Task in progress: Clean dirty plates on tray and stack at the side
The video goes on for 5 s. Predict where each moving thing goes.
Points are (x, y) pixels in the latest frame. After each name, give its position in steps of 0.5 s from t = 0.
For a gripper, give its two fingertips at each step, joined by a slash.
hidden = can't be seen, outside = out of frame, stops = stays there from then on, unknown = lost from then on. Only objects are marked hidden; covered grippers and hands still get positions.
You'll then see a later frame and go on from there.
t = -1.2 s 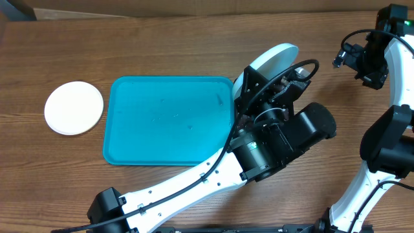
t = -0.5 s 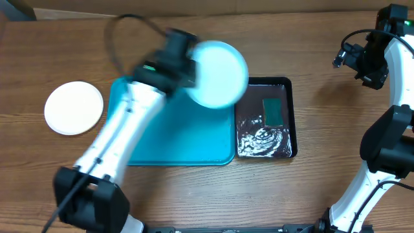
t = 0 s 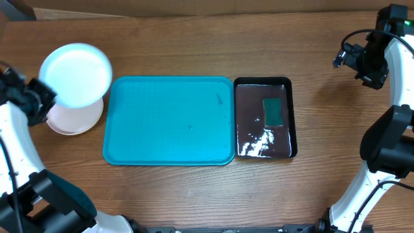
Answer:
light blue plate: (76, 75) (75, 86) (74, 97) (74, 107) stops
robot's left gripper: (54, 99)/(54, 99) (51, 124)/(52, 124) (43, 131)/(53, 116) (73, 105)/(94, 85) (108, 91)/(132, 78) stops
robot's right gripper: (334, 68)/(363, 83) (334, 68)/(363, 83) (334, 68)/(363, 83) (334, 68)/(363, 83) (334, 68)/(363, 83) (331, 59)/(361, 74) (332, 49)/(379, 54) (392, 134)/outside (349, 130)/(393, 121) (320, 125)/(356, 120) (303, 130)/(335, 131)

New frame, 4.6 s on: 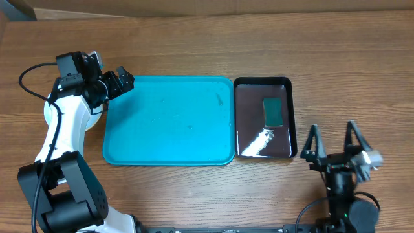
robot's left gripper: (108, 91)/(132, 78) (108, 91)/(132, 78) (108, 91)/(132, 78) (108, 91)/(132, 78) (112, 87)/(138, 75) (126, 70)/(161, 69) (118, 116)/(154, 118) (88, 128)/(134, 136) (108, 126)/(145, 128) (120, 135)/(154, 137) (120, 135)/(154, 137)
robot's right gripper: (313, 125)/(347, 122) (303, 130)/(335, 131) stops

